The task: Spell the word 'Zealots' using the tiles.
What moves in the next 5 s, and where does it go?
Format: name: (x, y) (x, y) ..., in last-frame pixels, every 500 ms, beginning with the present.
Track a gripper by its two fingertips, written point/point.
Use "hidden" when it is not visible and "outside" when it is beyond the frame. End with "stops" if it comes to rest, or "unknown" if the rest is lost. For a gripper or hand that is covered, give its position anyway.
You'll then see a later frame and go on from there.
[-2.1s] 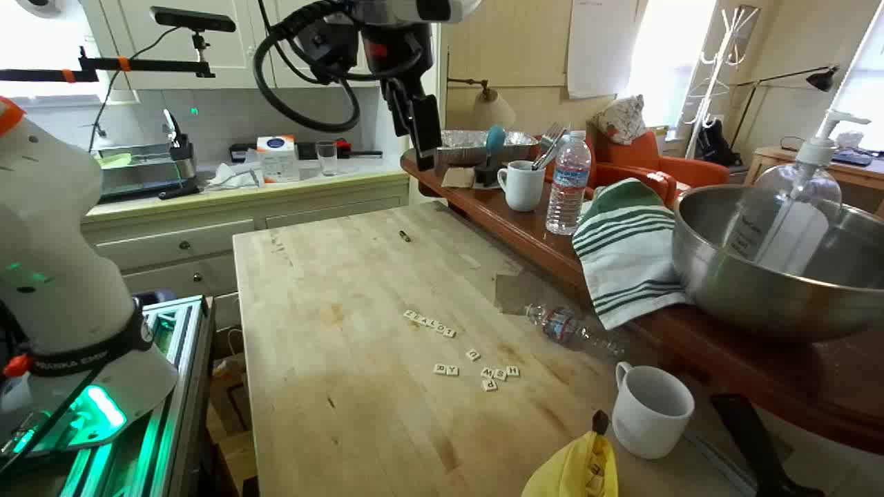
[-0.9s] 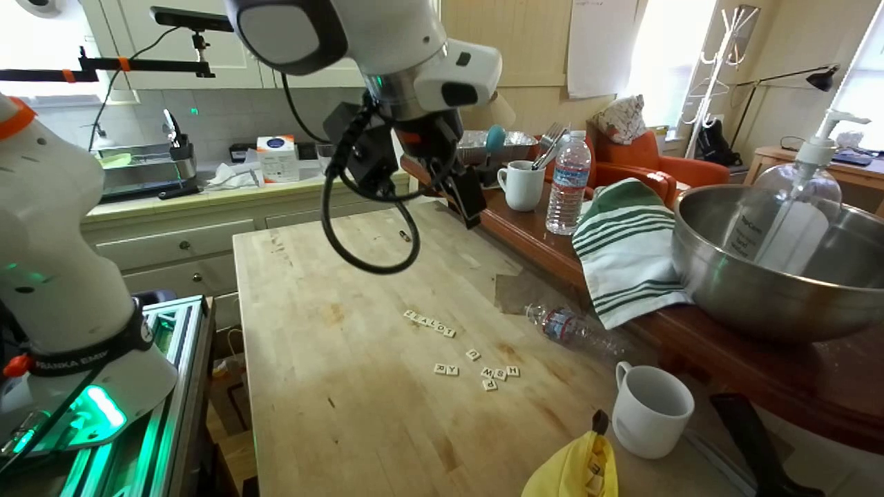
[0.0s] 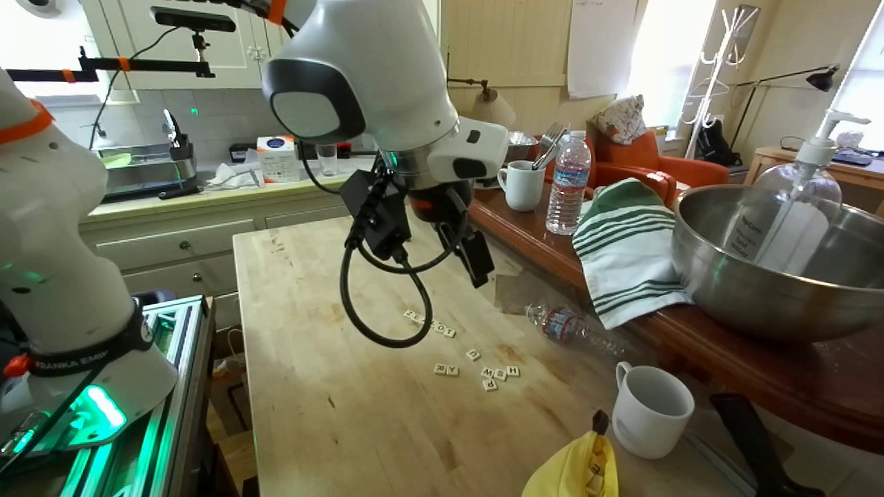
cream letter tile: (472, 355) (472, 355) (472, 355) hidden hidden hidden hidden (468, 353) (460, 353) (447, 353) (439, 353)
gripper: (479, 285)/(450, 251) (478, 333)/(452, 298) (495, 355)/(483, 340) (502, 369)/(502, 368) (505, 377)/(504, 377) (504, 374)/(504, 374) (501, 365)/(501, 365) (494, 359)/(494, 358) (483, 354)/(483, 353) (460, 360)/(459, 359) (453, 362)/(453, 362)

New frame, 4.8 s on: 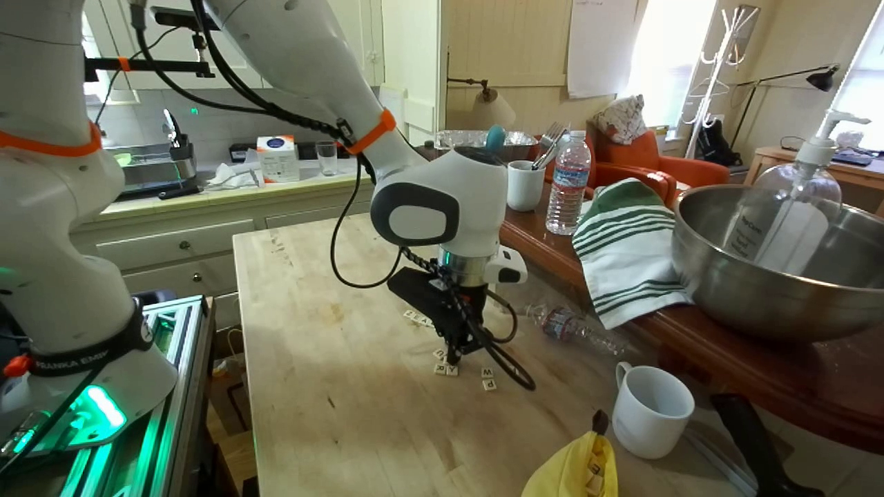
cream letter tile: hidden hidden hidden (457, 339) (457, 339) (457, 338) (455, 337) (451, 334) (448, 333) (441, 329) (441, 329)
cream letter tile: hidden hidden hidden (449, 333) (449, 333) (449, 333) (447, 332) (444, 331) (441, 329) (433, 325) (432, 324)
gripper: (453, 362)/(453, 362) (453, 362)/(453, 362) (461, 353)/(460, 352) (464, 340)/(464, 340) (465, 338)/(464, 337) (464, 338)/(464, 337) (462, 337)/(462, 337) (458, 337)/(457, 336) (455, 335)/(455, 335) (445, 331)/(445, 331) (444, 325)/(444, 325)

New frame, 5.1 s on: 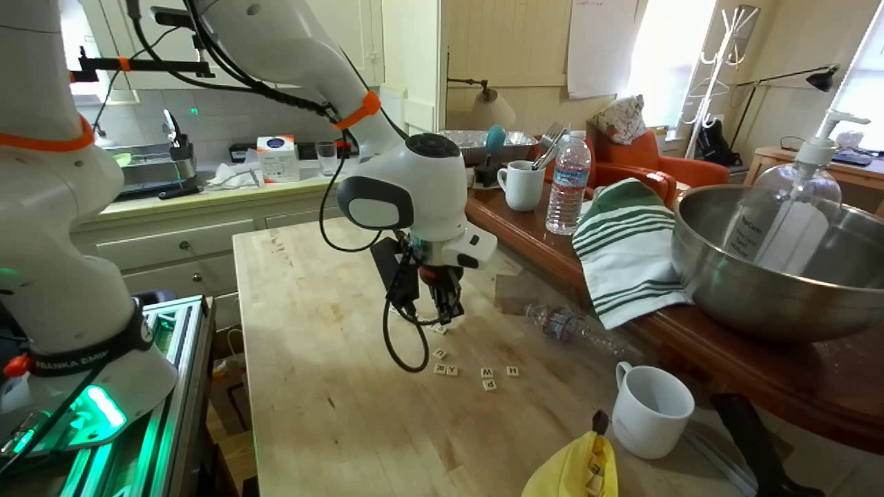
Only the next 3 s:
gripper: (445, 322)/(445, 322) (435, 310)/(434, 309) (424, 311)/(410, 300) (423, 312)/(391, 290) stops

